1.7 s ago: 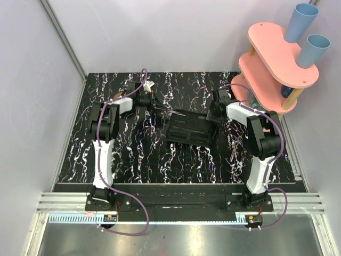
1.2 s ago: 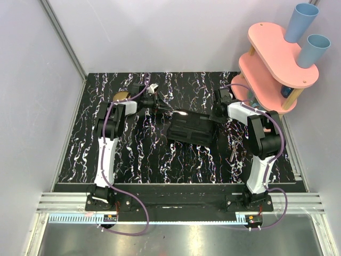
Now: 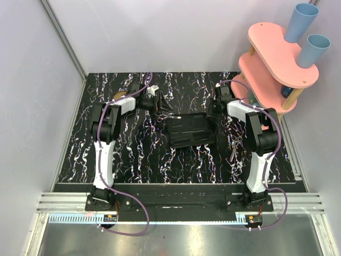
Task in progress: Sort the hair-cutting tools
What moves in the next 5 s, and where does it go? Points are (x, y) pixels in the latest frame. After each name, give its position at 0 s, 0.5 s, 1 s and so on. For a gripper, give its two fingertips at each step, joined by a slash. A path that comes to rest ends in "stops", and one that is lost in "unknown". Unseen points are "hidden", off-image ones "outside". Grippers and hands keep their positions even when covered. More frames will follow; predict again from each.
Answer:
silver cutting scissors: (168, 118) (168, 118) (167, 119) (167, 119) (170, 120) (174, 121) (175, 121) stops
left gripper: (173, 109)/(172, 113) (166, 110)/(164, 115) (160, 112)/(156, 117) (158, 115)/(154, 120) (162, 119)/(159, 123) (166, 121)/(163, 125) (167, 122)/(164, 126) (168, 122)/(164, 125) (168, 121)/(162, 124) (173, 119)/(162, 123) (176, 119)/(164, 120)

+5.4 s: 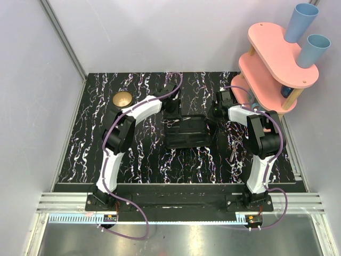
left gripper: (178, 118)/(166, 118) (179, 120)/(165, 121) (180, 123)/(165, 124) (178, 124)/(165, 125) (177, 125)/(165, 125) (175, 125)/(166, 125) (174, 124)/(167, 125) (173, 124)/(168, 125) (174, 125)/(169, 125) stops

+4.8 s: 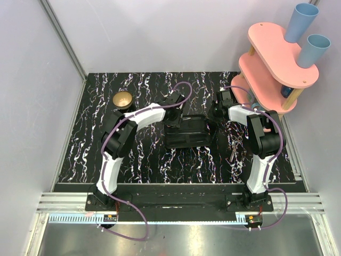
left gripper: (176, 126)/(170, 125) (178, 122)/(171, 121) (179, 117)/(169, 117) (176, 120)/(167, 119) (176, 120)/(168, 119) (178, 119)/(169, 118) (181, 116)/(171, 115) (176, 112)/(166, 113) (172, 119)/(163, 121) (172, 123)/(163, 124) (173, 123)/(163, 124)
right gripper: (208, 117)/(211, 120) (208, 117)/(211, 120) (208, 117)/(211, 120) (208, 117)/(211, 120) (208, 117)/(211, 120) (208, 117)/(211, 120) (207, 118)/(211, 121) (215, 122)/(225, 128) (231, 137)/(242, 145) (233, 138)/(241, 144) (233, 137)/(239, 141)

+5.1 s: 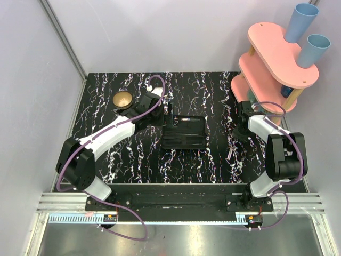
silver thinning shears: (232, 147) (229, 145) (225, 141) (217, 126) (206, 118) (201, 115) (198, 116) (195, 116) (193, 113) (191, 114) (189, 115)
left gripper: (173, 123)/(163, 124) (173, 123)/(163, 124) (174, 123)/(165, 124) (184, 120)/(174, 124) (194, 119)/(185, 125) (194, 118)/(185, 124) (194, 116)/(184, 122) (197, 117)/(188, 122) (193, 120)/(188, 124) (187, 122)/(185, 127) (181, 124)/(183, 130)
right gripper: (233, 137)/(239, 141) (232, 137)/(237, 140) (230, 133)/(234, 136) (222, 119)/(225, 122) (211, 111)/(214, 113) (205, 109)/(208, 111) (202, 110)/(205, 112) (200, 108)/(203, 111) (199, 106)/(202, 109) (196, 105)/(199, 109) (193, 106)/(196, 109)

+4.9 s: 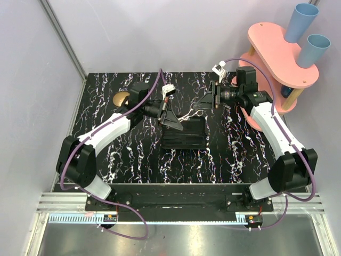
silver thinning shears: (189, 115) (190, 115) (190, 115) (194, 118) (204, 125) (205, 124) (204, 124) (201, 126) (205, 126) stops
left gripper: (181, 124)/(183, 130) (177, 117)/(178, 124) (174, 110)/(172, 117) (168, 109)/(166, 114) (162, 127)/(156, 130) (162, 127)/(157, 129) (164, 118)/(159, 124) (164, 119)/(159, 125) (167, 121)/(161, 126) stops
right gripper: (194, 105)/(196, 108) (195, 108)/(197, 111) (197, 109)/(200, 112) (203, 114)/(205, 117) (211, 123)/(212, 125) (211, 122)/(213, 125) (210, 123)/(212, 126) (208, 124)/(210, 127) (208, 122)/(213, 129) (215, 119)/(220, 130) (222, 126)/(224, 131)

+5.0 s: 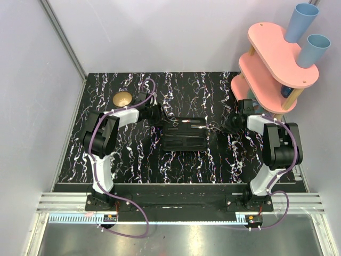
silver thinning shears: (205, 126) (204, 126) (203, 124) (199, 125) (195, 126) (193, 127) stops
left gripper: (167, 121)/(161, 126) (167, 121)/(161, 126) (167, 121)/(161, 126) (167, 121)/(161, 126) (167, 121)/(161, 126) (166, 122)/(161, 127) (165, 124)/(160, 129) (164, 127)/(159, 131) stops
right gripper: (222, 126)/(224, 131) (218, 123)/(221, 127) (214, 119)/(217, 123) (211, 120)/(214, 124) (208, 121)/(211, 125) (206, 122)/(210, 126) (205, 123)/(209, 127) (204, 124)/(208, 128) stops

